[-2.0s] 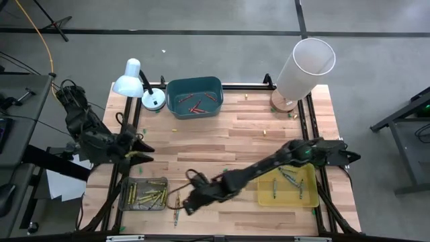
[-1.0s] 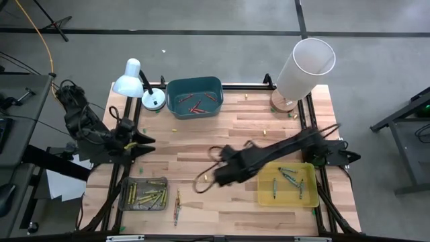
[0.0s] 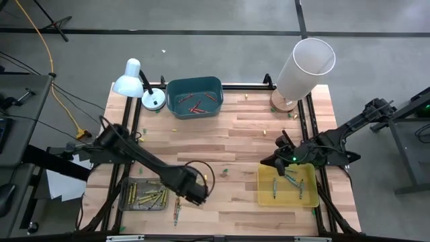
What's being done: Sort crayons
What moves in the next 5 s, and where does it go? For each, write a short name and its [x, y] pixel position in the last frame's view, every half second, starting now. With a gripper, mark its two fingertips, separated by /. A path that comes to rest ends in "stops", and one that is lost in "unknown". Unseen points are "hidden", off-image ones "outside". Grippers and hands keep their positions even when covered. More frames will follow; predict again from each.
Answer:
yellow crayon: [179, 199] [179, 199] [180, 199] [183, 200] [178, 189] [156, 193] [137, 204] [130, 208] [140, 203] hidden hidden
robot's left gripper: [181, 189]/[188, 194] [178, 191]/[187, 194] [176, 194]/[185, 196] [184, 198]/[190, 200] [205, 186]/[205, 186] [169, 171]/[169, 171] [138, 195]/[138, 195] [134, 192]/[134, 192] [134, 200]/[134, 200] [145, 195]/[145, 196] [156, 190]/[158, 198]
robot's right gripper: [260, 162]/[260, 162] [261, 162]/[261, 162] [261, 163]/[261, 163] [262, 164]/[262, 164] [262, 165]/[262, 165] [261, 163]/[261, 163] [259, 155]/[259, 155] [259, 152]/[259, 152] [259, 153]/[259, 153] [259, 158]/[259, 158] [259, 160]/[259, 160]

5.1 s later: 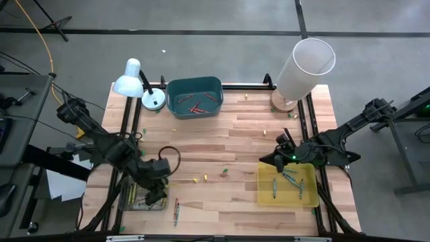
blue crayon: [177, 216] [177, 216] hidden hidden hidden hidden hidden [210, 163] [229, 160] [254, 168] [277, 176]
robot's left gripper: [164, 189]/[165, 197] [173, 191]/[179, 197] [185, 209]/[192, 213] [175, 219]/[183, 221] [175, 218]/[182, 220] [174, 221]/[179, 222] [178, 223]/[179, 223] [201, 187]/[201, 187] [228, 173]/[228, 173] [250, 176]/[250, 176] [277, 178]/[277, 179]
robot's right gripper: [259, 160]/[259, 160] [260, 162]/[260, 162] [262, 162]/[262, 162] [262, 162]/[262, 162] [262, 162]/[262, 162] [262, 162]/[262, 162] [262, 163]/[262, 163] [262, 164]/[262, 164] [257, 152]/[257, 152] [264, 133]/[264, 133] [265, 131]/[265, 131]

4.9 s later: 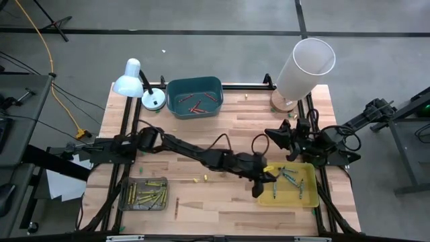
blue crayon: [279, 175] [269, 182] stops
red crayon: [177, 208] [177, 208] hidden hidden hidden hidden hidden hidden [199, 159] [193, 124] [196, 95]
robot's left gripper: [276, 179]/[276, 179] [260, 169]/[261, 177] [207, 176]/[212, 183] [177, 213]/[184, 215] [176, 220]/[183, 221] [173, 217]/[180, 218] [176, 216]/[180, 217] [186, 212]/[186, 212] [192, 164]/[192, 164] [193, 136]/[193, 136] [192, 104]/[192, 104]
robot's right gripper: [265, 131]/[265, 131] [266, 130]/[266, 130] [264, 131]/[264, 131] [260, 136]/[260, 136] [258, 140]/[258, 140] [258, 140]/[258, 140] [258, 140]/[258, 140] [258, 141]/[258, 141] [258, 142]/[258, 142] [260, 129]/[260, 129] [253, 117]/[253, 117]

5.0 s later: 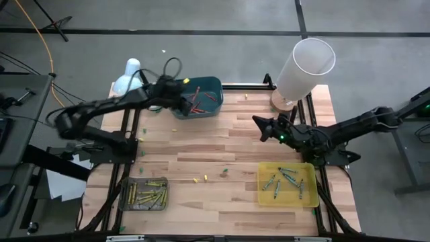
red crayon: [196, 95] [198, 103] [197, 105] stops
robot's left gripper: [192, 104]/[192, 104] [193, 102]/[194, 103] [194, 100]/[197, 103] [181, 121]/[181, 121] [164, 124]/[164, 124] [167, 128]/[167, 128] stops
robot's right gripper: [253, 117]/[253, 117] [248, 122]/[248, 122] [247, 122]/[247, 122] [248, 120]/[248, 120] [256, 116]/[256, 116] [260, 138]/[260, 138] [275, 135]/[275, 135] [268, 137]/[268, 137] stops

